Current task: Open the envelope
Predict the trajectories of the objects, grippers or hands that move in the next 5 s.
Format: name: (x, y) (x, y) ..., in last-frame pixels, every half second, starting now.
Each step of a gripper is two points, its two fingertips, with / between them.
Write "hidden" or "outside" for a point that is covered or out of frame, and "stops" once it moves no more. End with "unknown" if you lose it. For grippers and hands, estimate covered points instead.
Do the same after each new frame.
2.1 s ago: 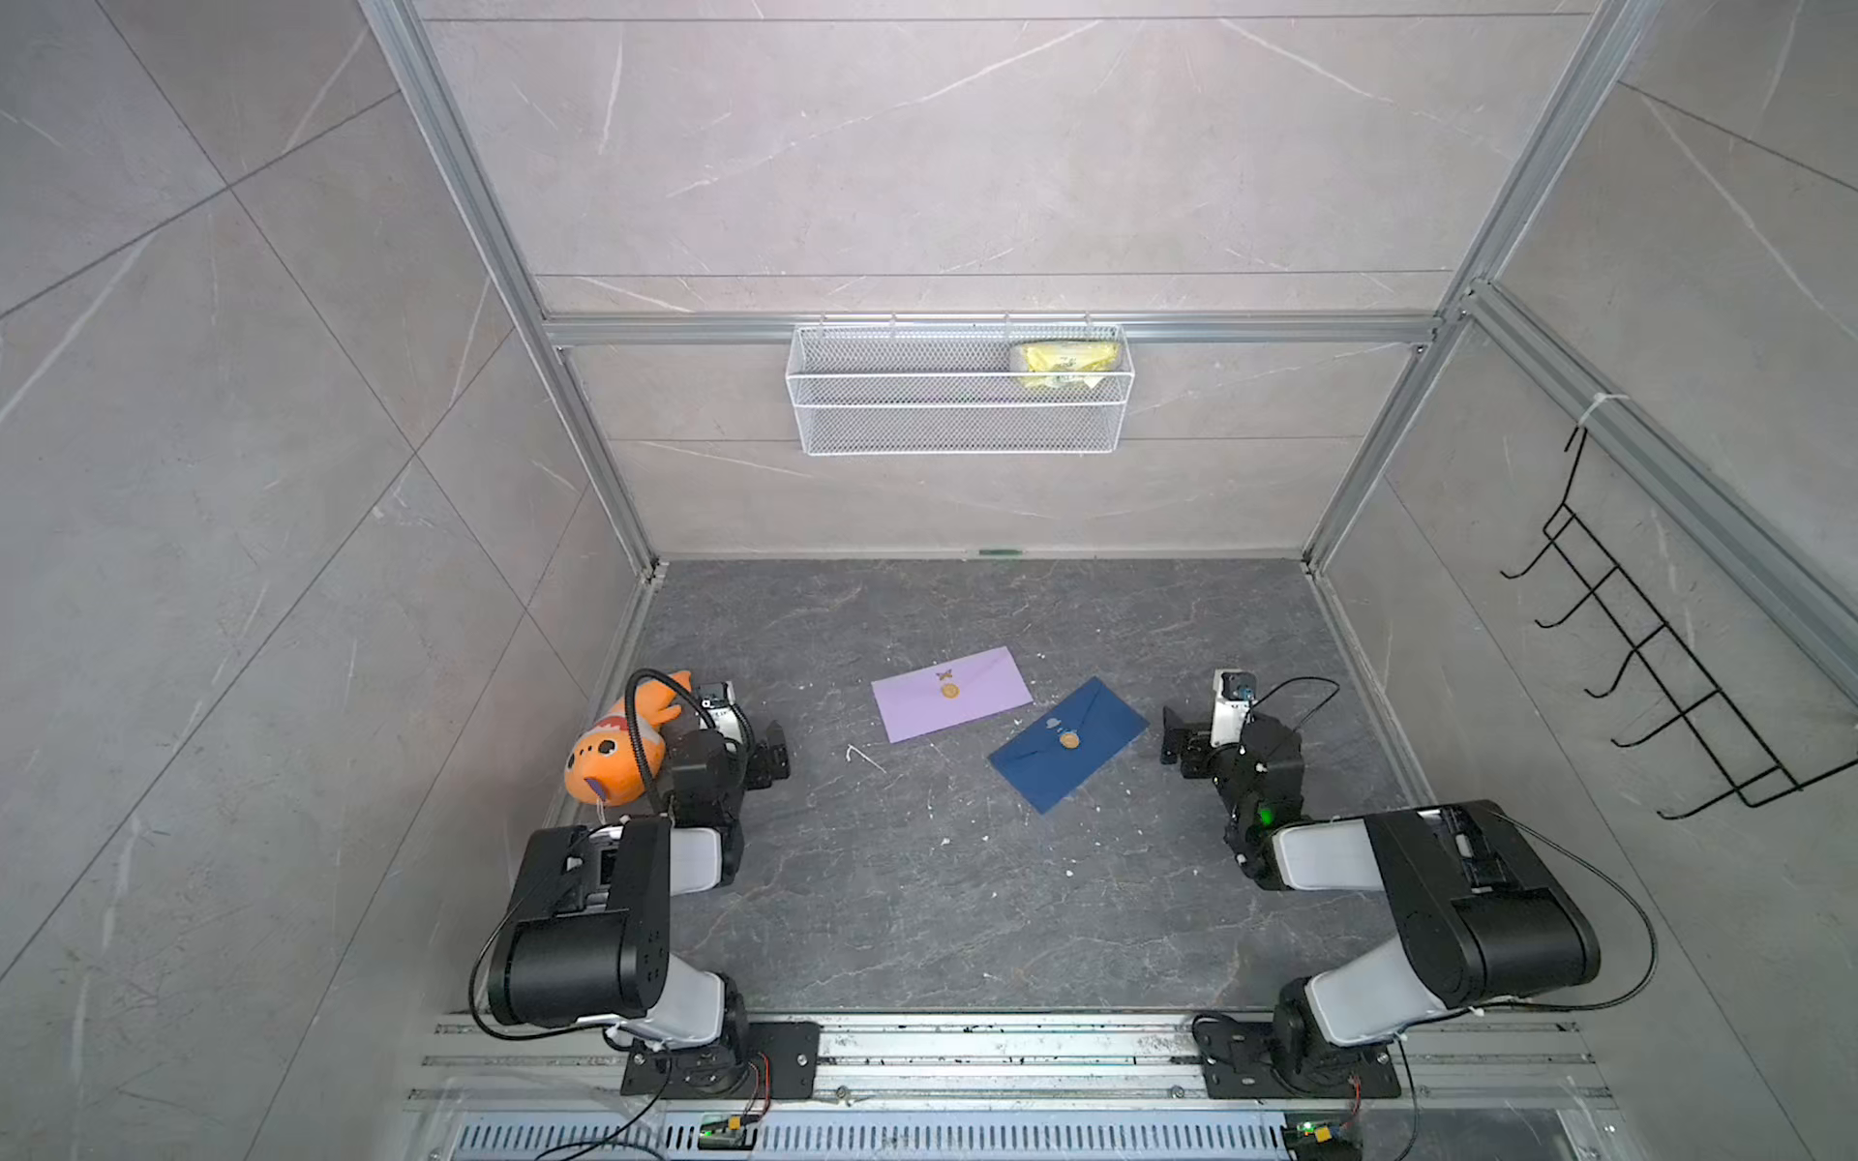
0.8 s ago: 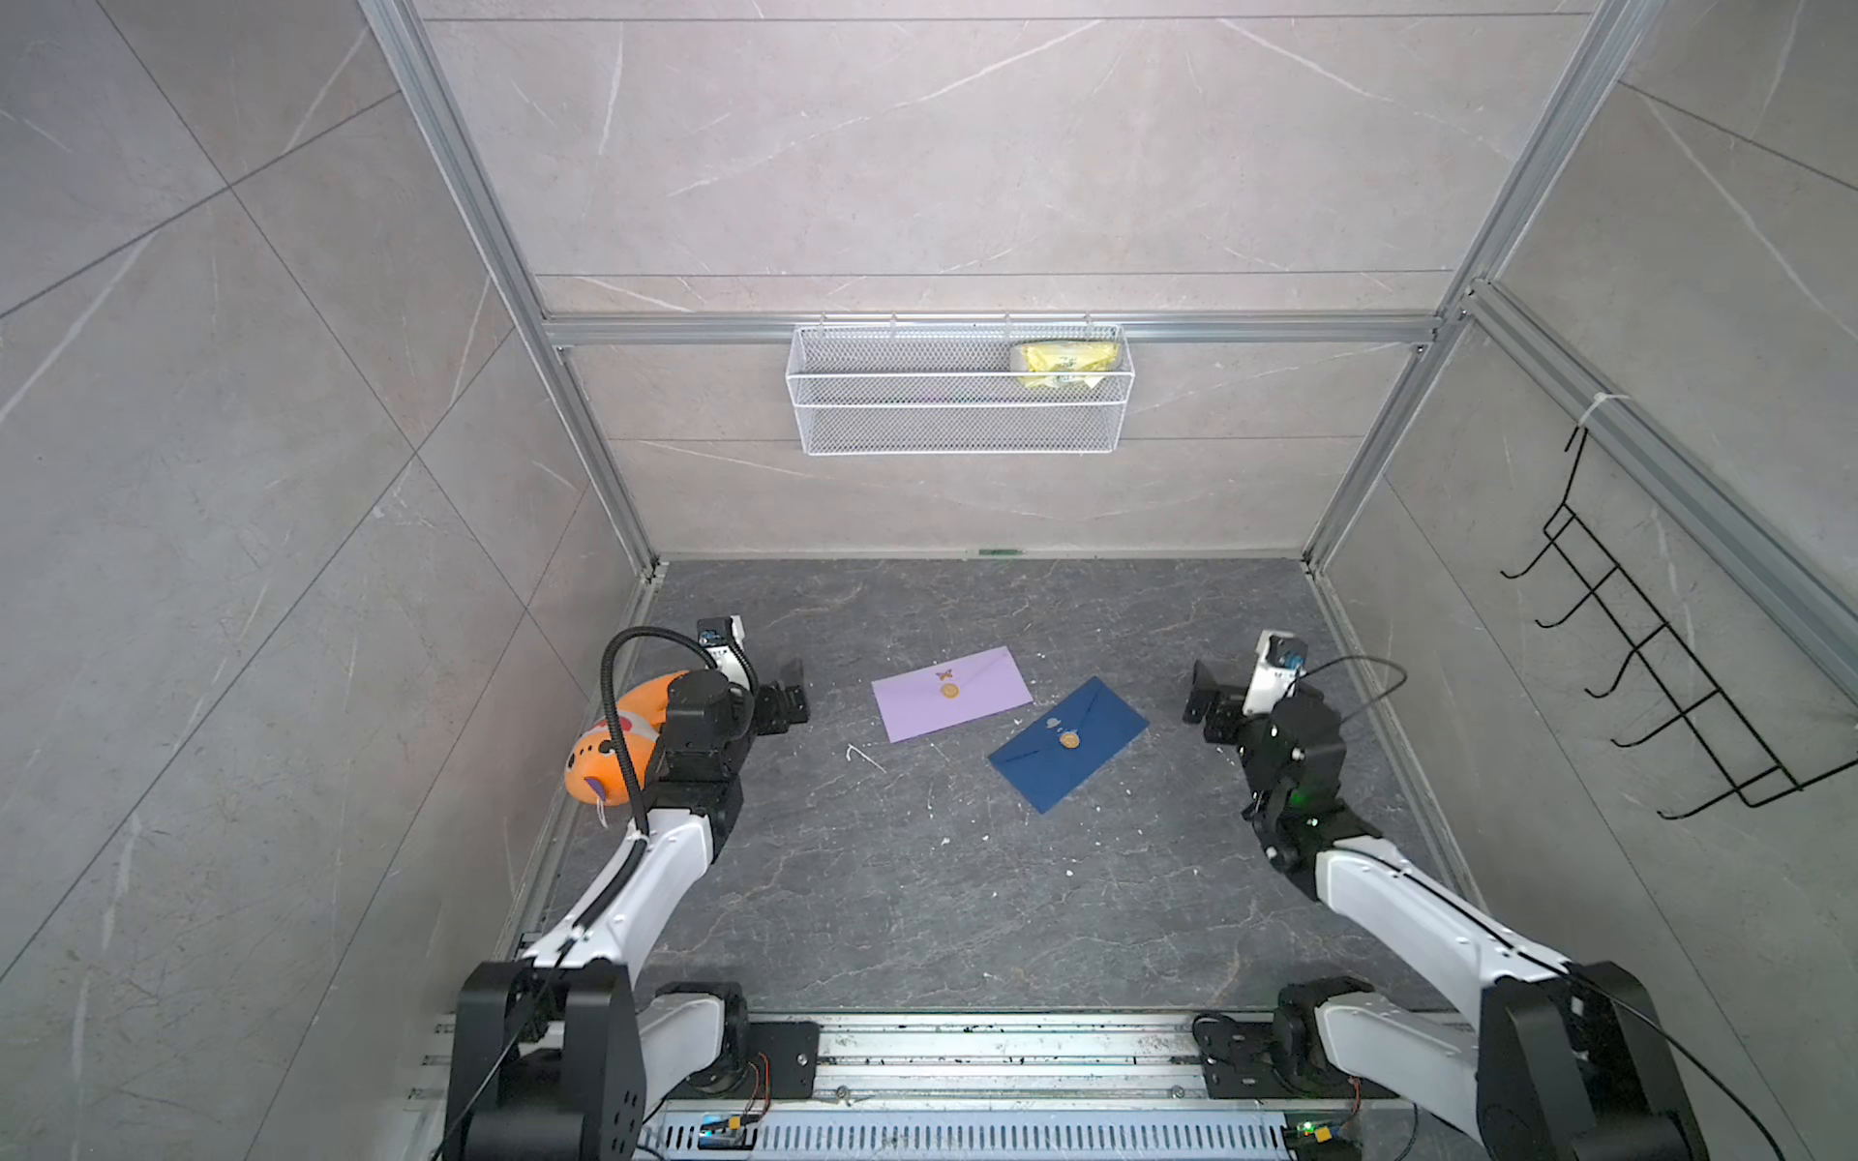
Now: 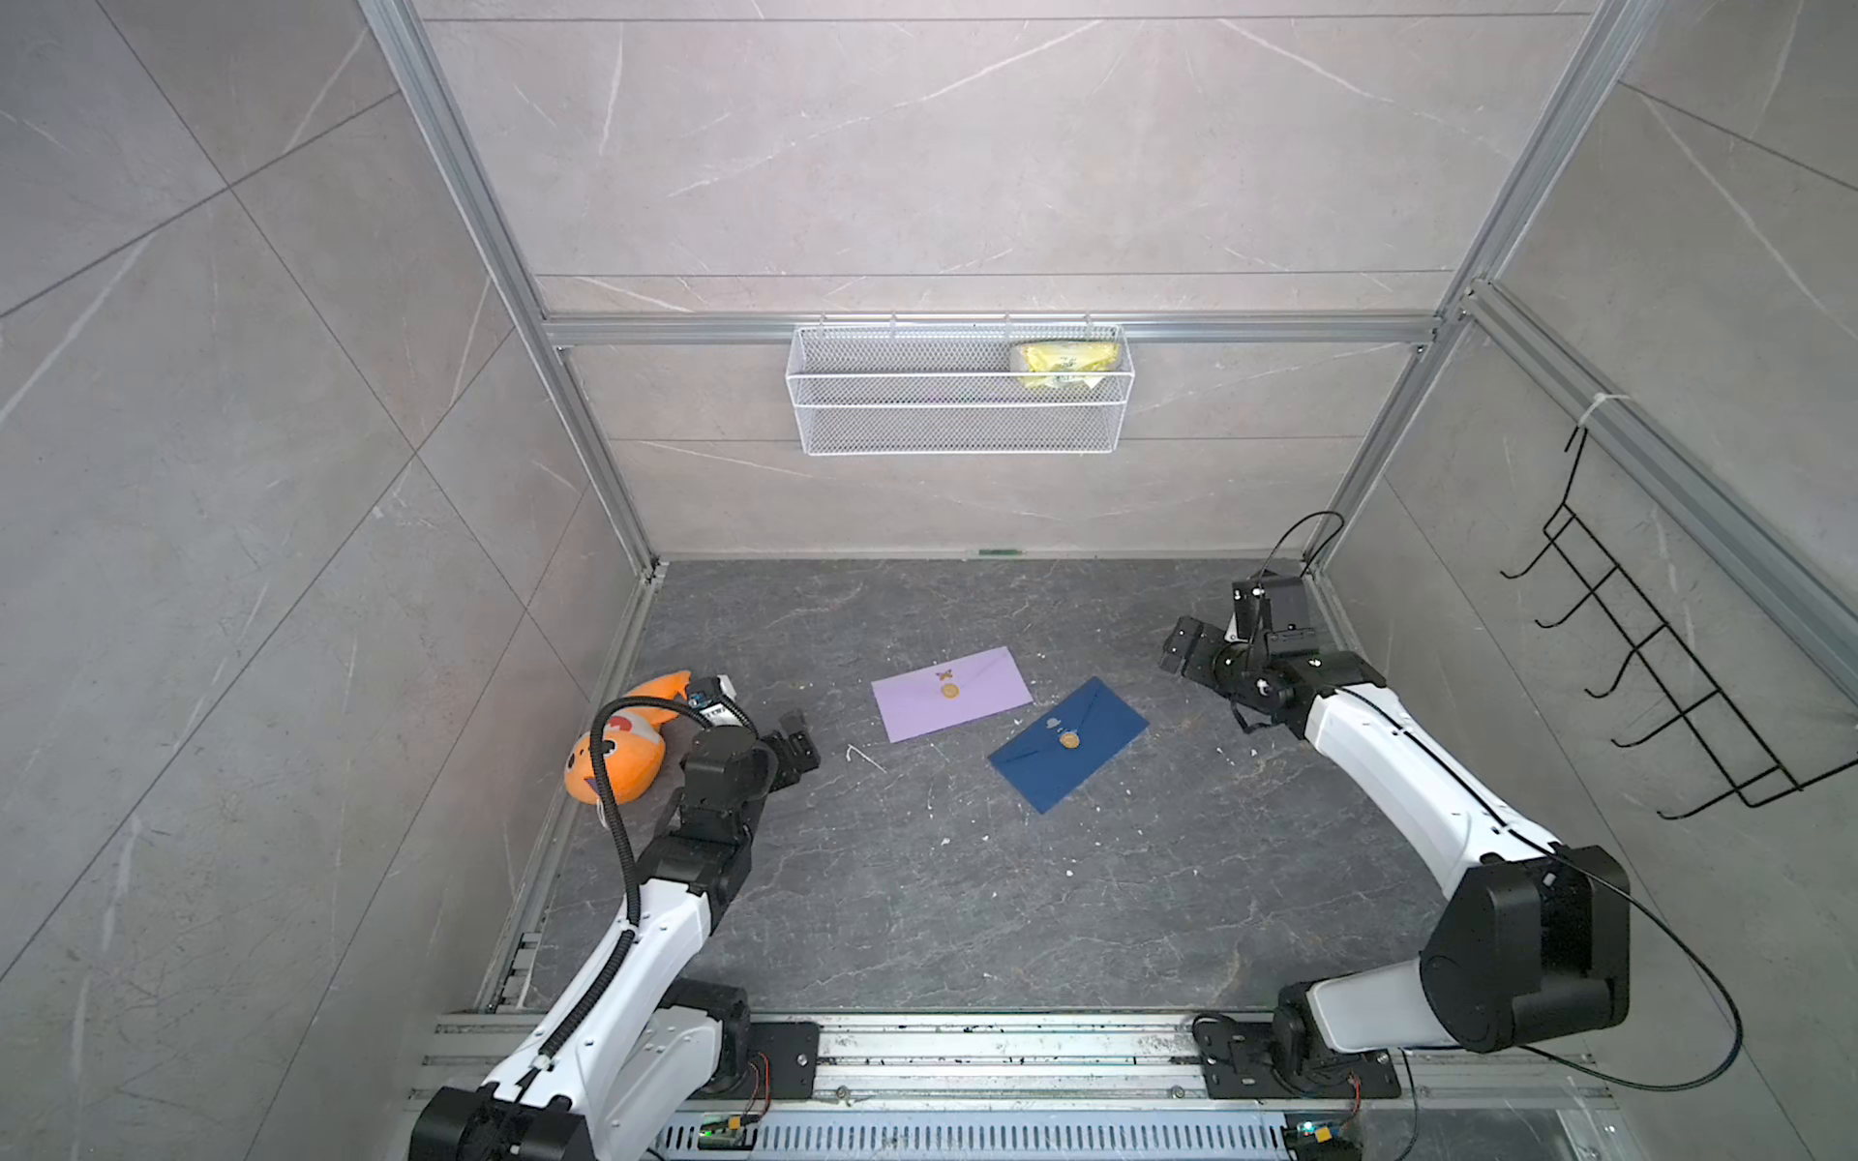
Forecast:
purple envelope: (949, 694) (949, 694) (949, 694) (949, 694) (949, 694) (948, 698) (941, 717) (948, 744) stops
robot's left gripper: (728, 740)/(797, 713) (723, 759)/(786, 718) (773, 764)/(829, 727) (780, 780)/(838, 744) (782, 770)/(840, 735) (785, 770)/(843, 735) (792, 771)/(848, 736) (801, 784)/(854, 752) (820, 764)/(867, 736) (856, 778)/(905, 755) (872, 746)/(923, 731)
robot's right gripper: (1167, 644)/(1233, 674) (1169, 631)/(1222, 668) (955, 663)/(1017, 669) (905, 696)/(966, 696) (889, 739)/(951, 735) (889, 675)/(950, 681) (884, 710)/(944, 716) (879, 734)/(941, 742) (956, 690)/(1015, 704) (981, 676)/(1040, 692) (980, 694)/(1038, 713)

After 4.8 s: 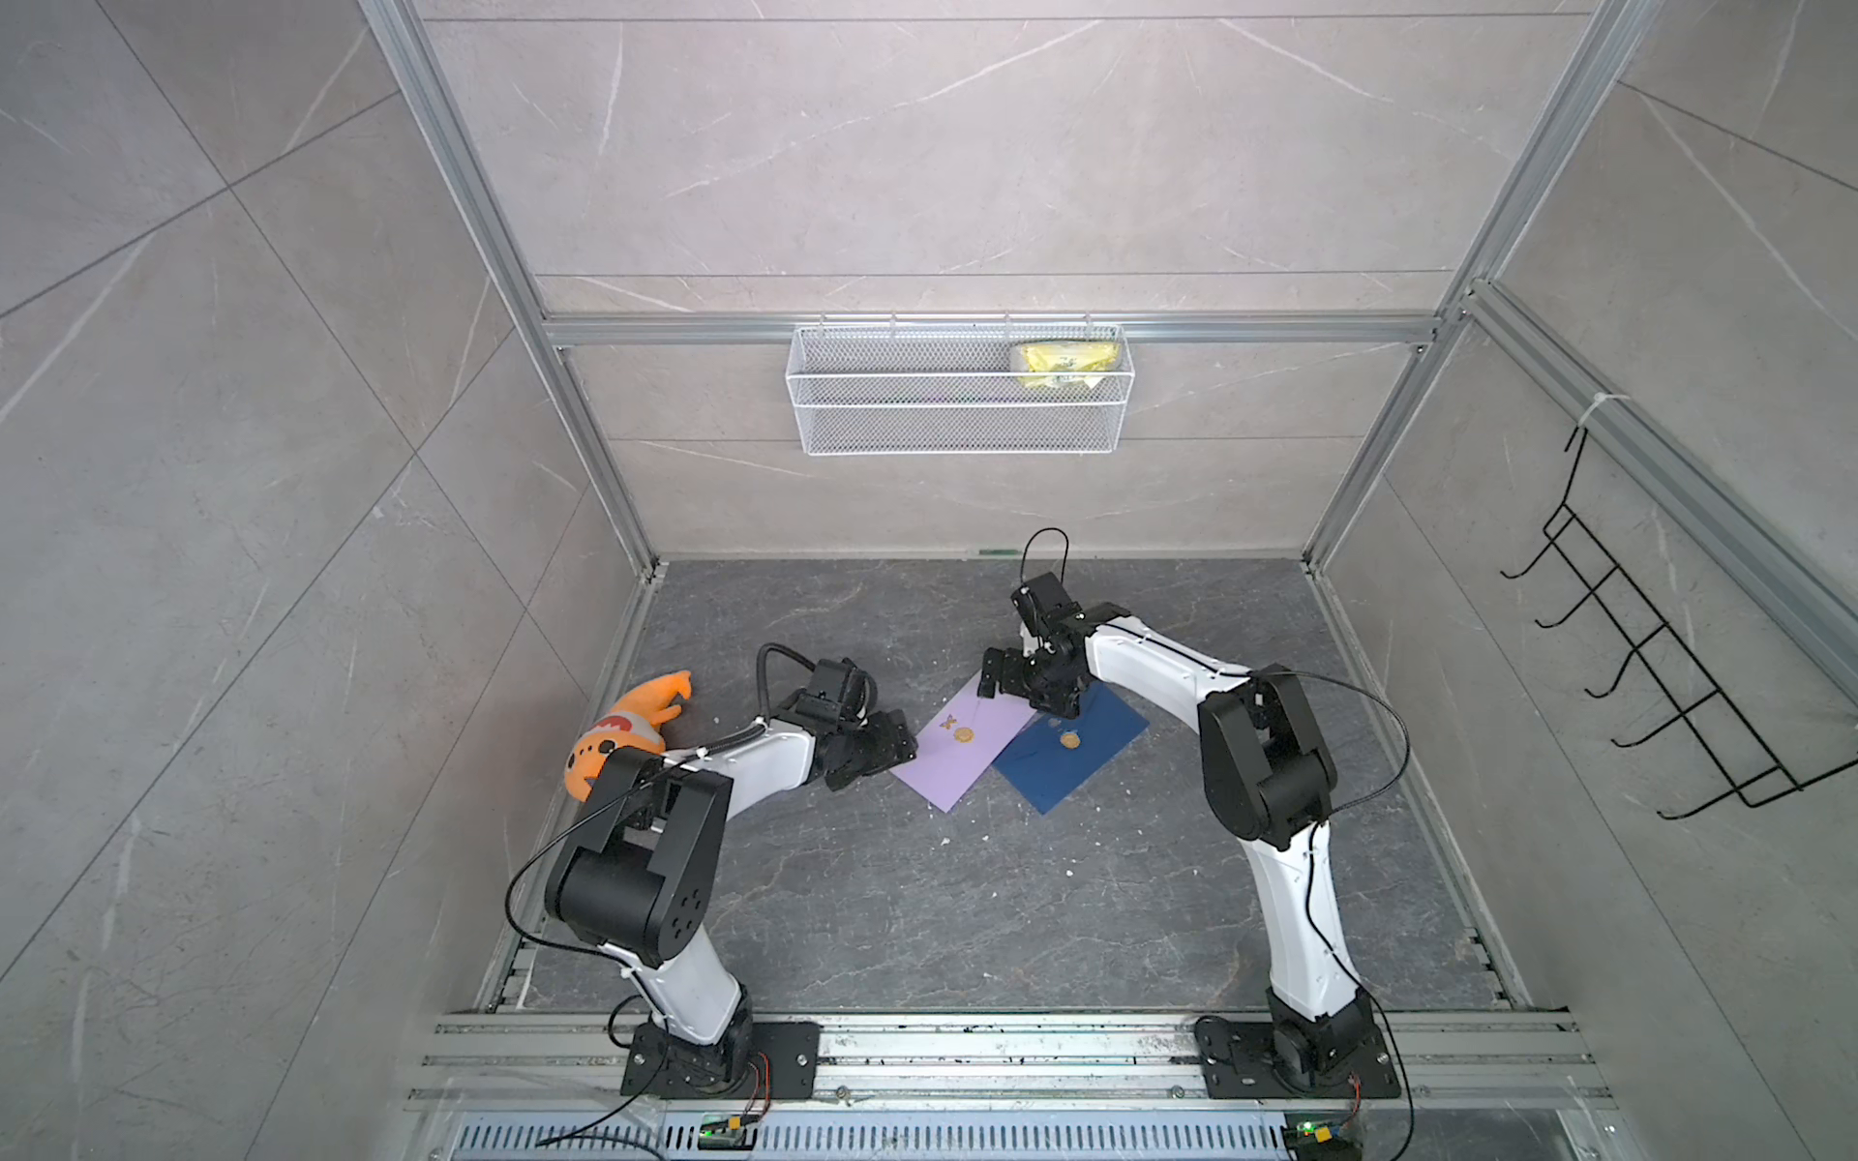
purple envelope: (967, 740) (952, 737) (923, 743) stops
robot's left gripper: (867, 766)/(916, 745) (879, 730)/(930, 720) (859, 740)/(909, 724) (877, 732)/(923, 716) (874, 737)/(920, 720) (885, 738)/(926, 718) (887, 737)/(926, 715) (888, 738)/(926, 713) (882, 751)/(922, 727) (866, 764)/(912, 742) (876, 774)/(918, 751)
robot's right gripper: (980, 693)/(1038, 709) (967, 681)/(1017, 706) (933, 680)/(978, 702) (938, 682)/(978, 705) (936, 698)/(976, 722) (923, 703)/(955, 731) (916, 696)/(944, 729) (926, 716)/(966, 747) (895, 704)/(939, 725) (927, 754)/(978, 772) (900, 778)/(941, 808)

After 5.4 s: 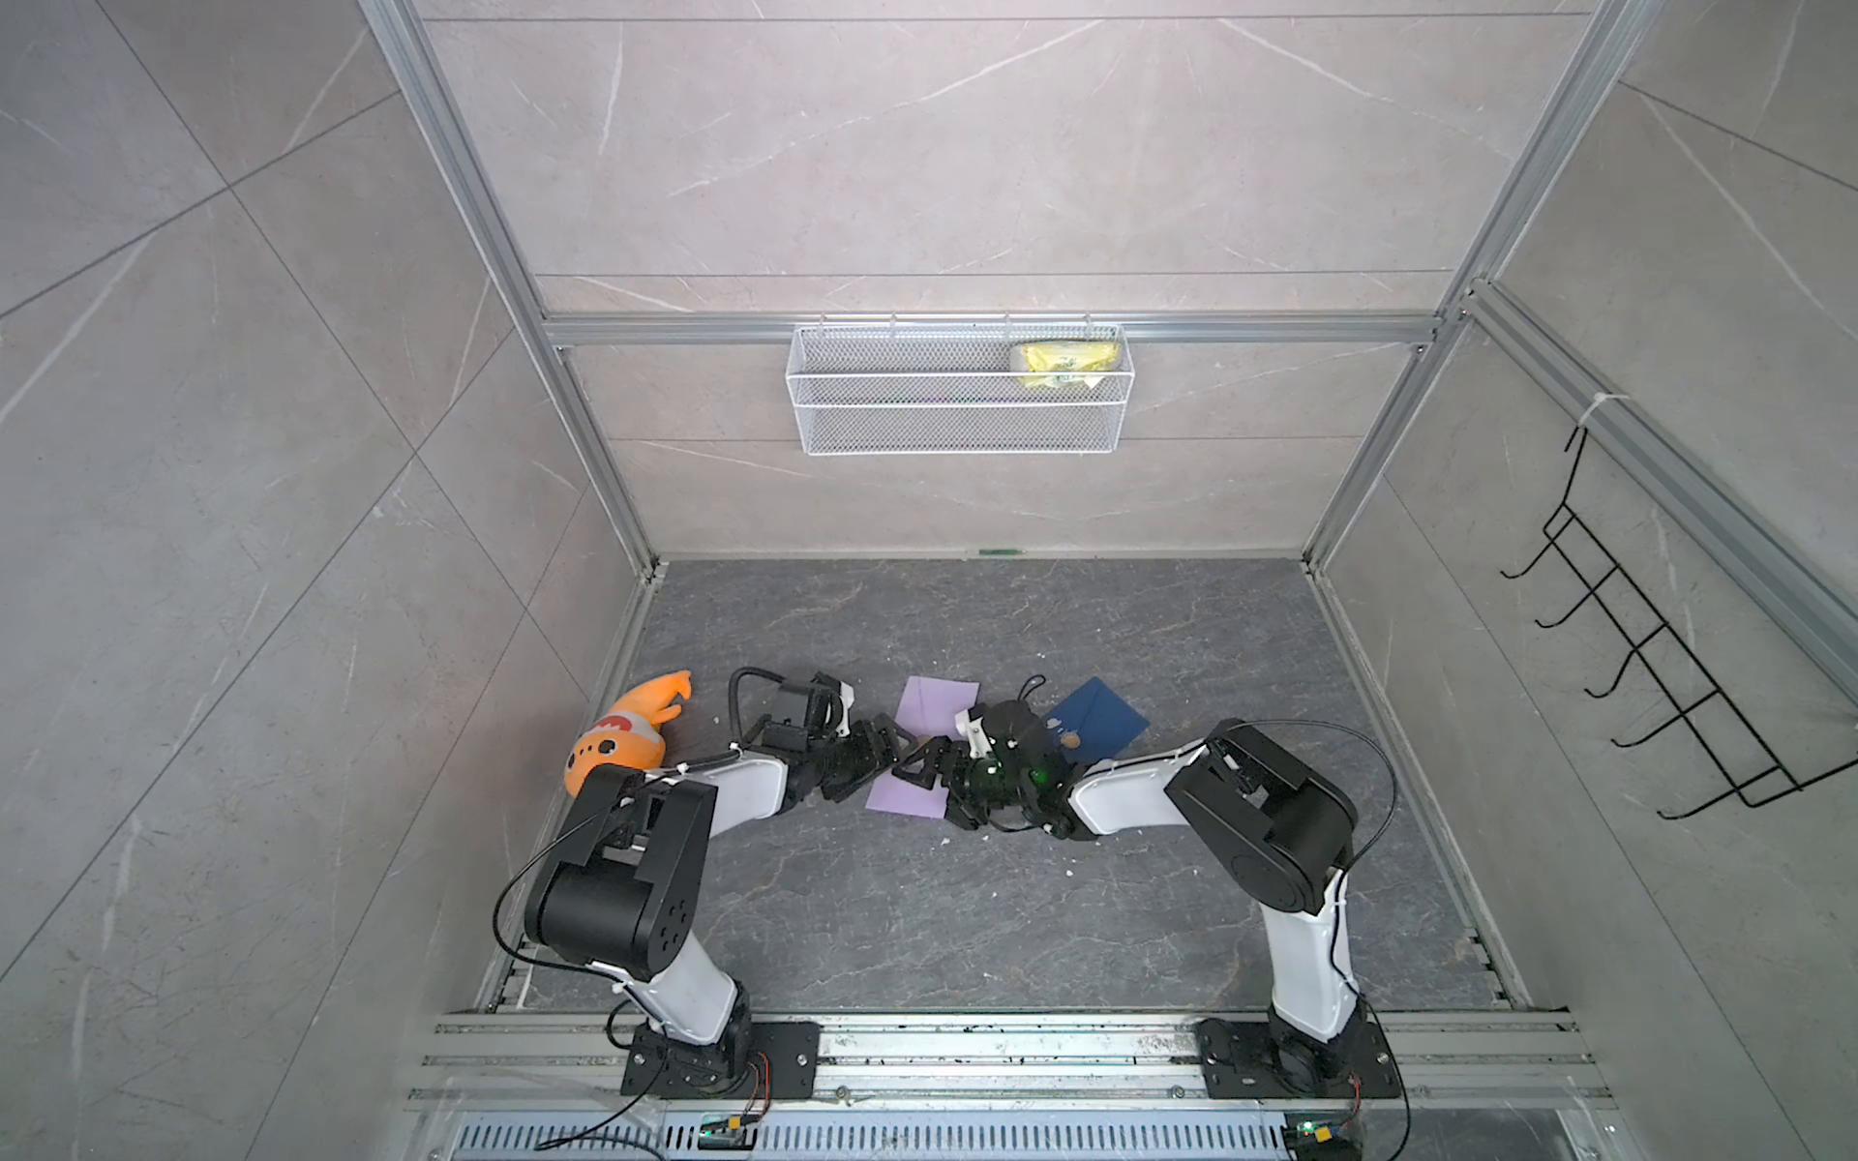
purple envelope: (923, 746) (929, 740) (935, 685) (941, 641) (941, 639) (929, 641) (914, 655) (945, 705) (980, 749) stops
robot's left gripper: (877, 771)/(917, 746) (878, 774)/(918, 747) (860, 712)/(891, 683) (888, 696)/(893, 675) (901, 678)/(903, 667) (896, 667)/(896, 666) (878, 664)/(880, 664) (921, 699)/(922, 699) (926, 739)/(927, 739) stops
robot's right gripper: (894, 772)/(923, 802) (917, 785)/(921, 789) (920, 724)/(921, 726) (920, 683)/(922, 685) (918, 675)/(920, 678) (907, 676)/(917, 688) (929, 682)/(975, 690) (970, 564)/(1007, 555) (983, 615)/(991, 614) (973, 670)/(969, 674) (958, 678)/(950, 680)

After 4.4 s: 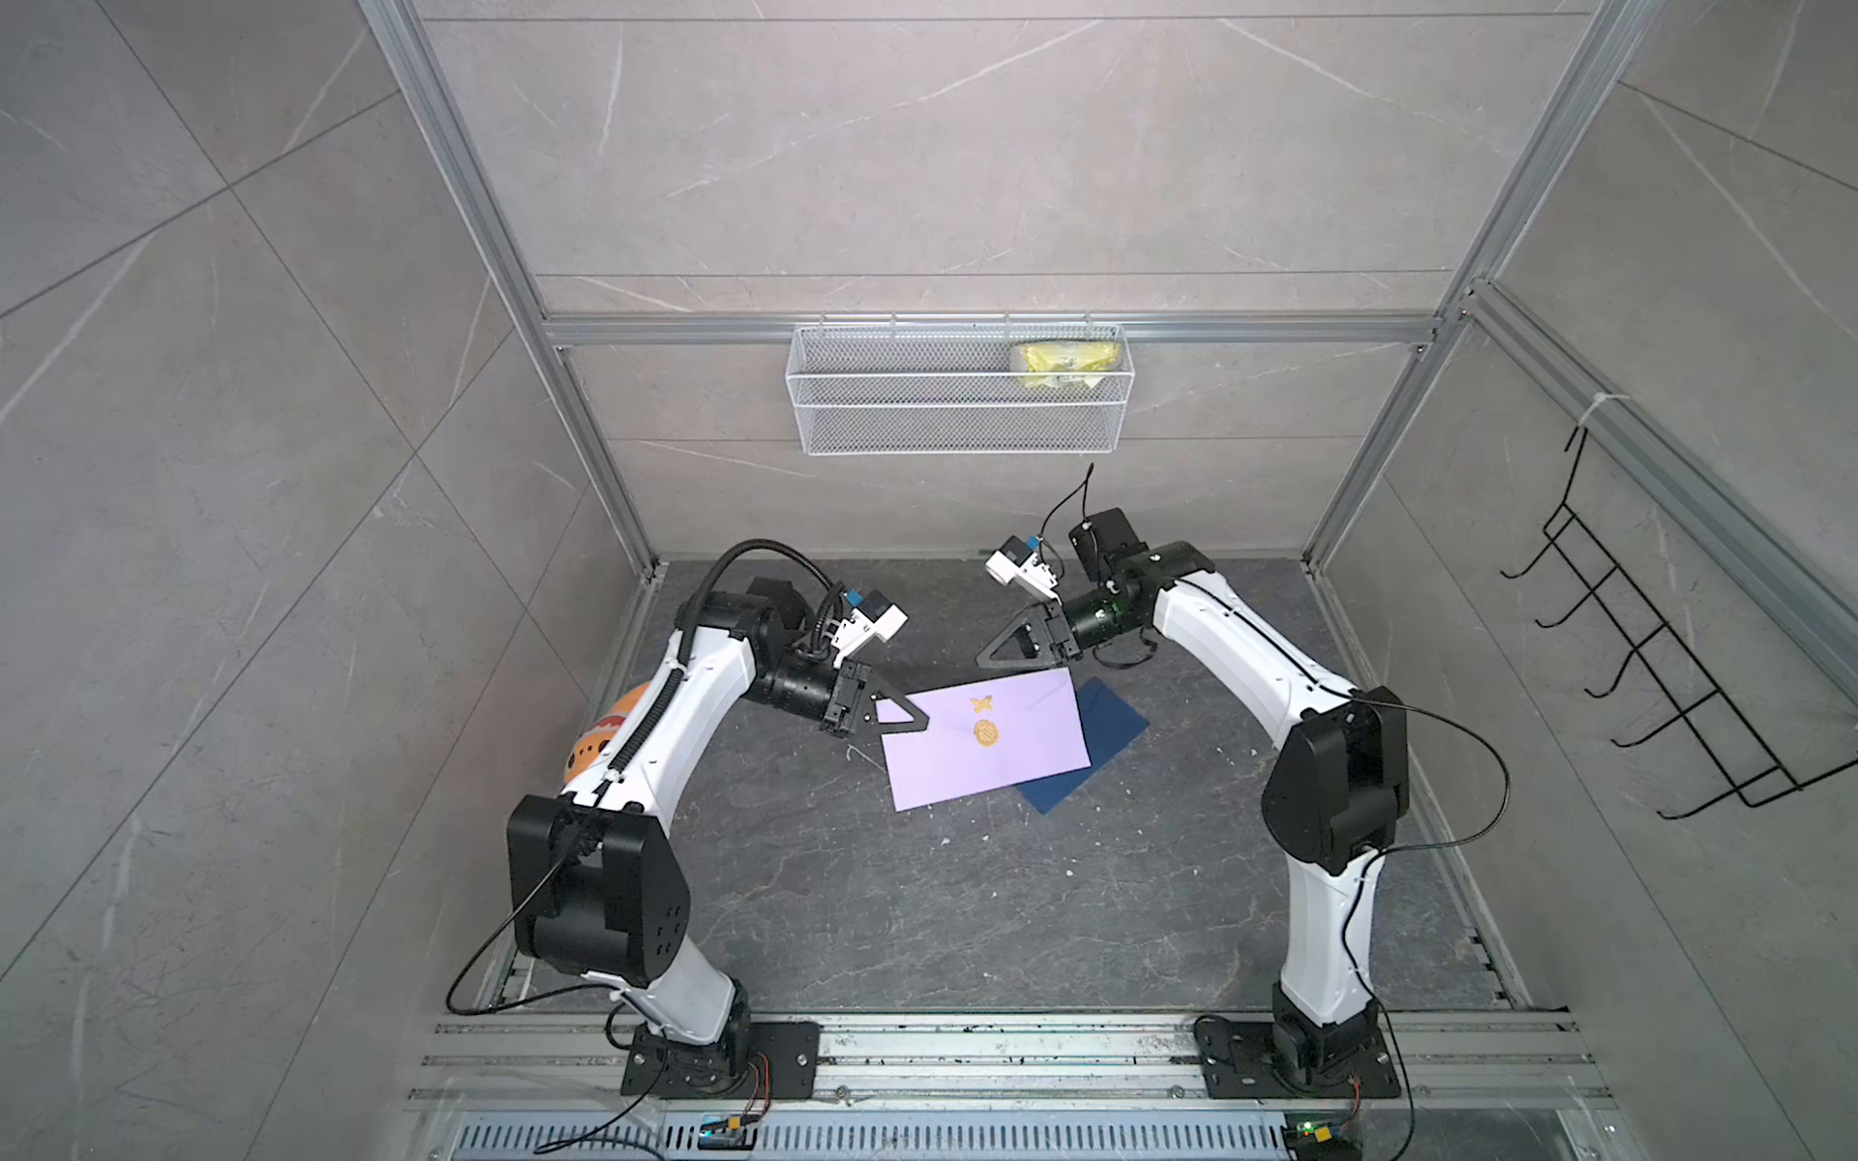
purple envelope: (984, 737) (982, 742) (980, 746) (977, 752) (979, 756) (985, 733) (992, 694) (1000, 656) (1004, 642) (1001, 646) (993, 655)
robot's left gripper: (923, 724)/(924, 723) (922, 728)/(923, 728) (923, 728)/(923, 728) (921, 729)/(922, 728) (922, 730)/(922, 730) (886, 700)/(909, 702) (792, 697)/(845, 675) (910, 664)/(922, 641) (967, 638)/(969, 631) stops
robot's right gripper: (978, 664)/(976, 669) (962, 672)/(954, 674) (953, 691)/(945, 692) (946, 703)/(941, 703) (946, 715)/(945, 715) (941, 713)/(942, 713) (986, 628)/(988, 629) (1008, 598)/(1008, 598) stops

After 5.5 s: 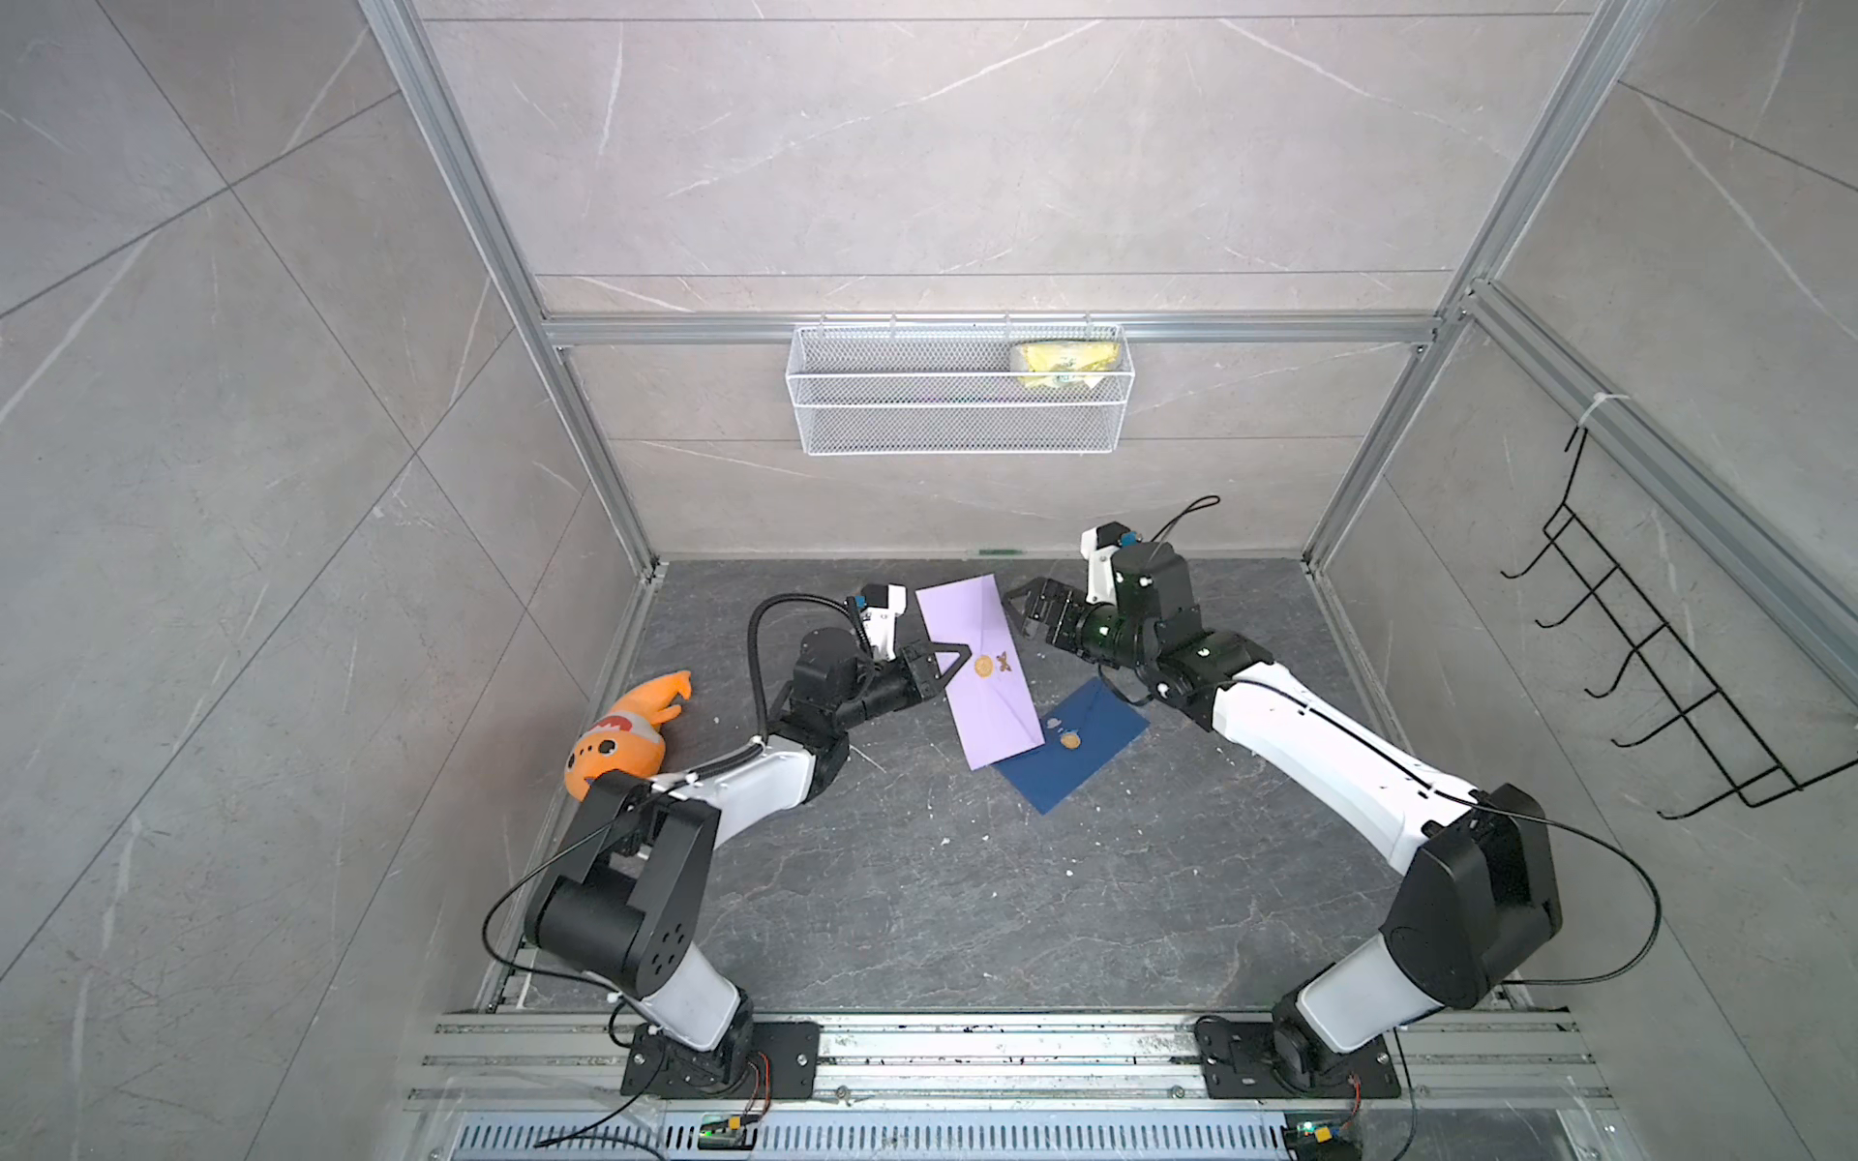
purple envelope: (981, 670) (961, 707) (961, 746) (904, 737) stops
robot's left gripper: (969, 653)/(970, 652) (954, 721)/(955, 721) (945, 724)/(947, 724) (874, 719)/(876, 719) (893, 720)/(895, 720) stops
robot's right gripper: (1004, 600)/(1058, 620) (1073, 568)/(1151, 583) (1000, 658)/(1066, 664) (924, 666)/(977, 668) (892, 663)/(938, 660) (893, 661)/(932, 655) (902, 667)/(940, 659) (909, 673)/(937, 668) (902, 688)/(915, 687) stops

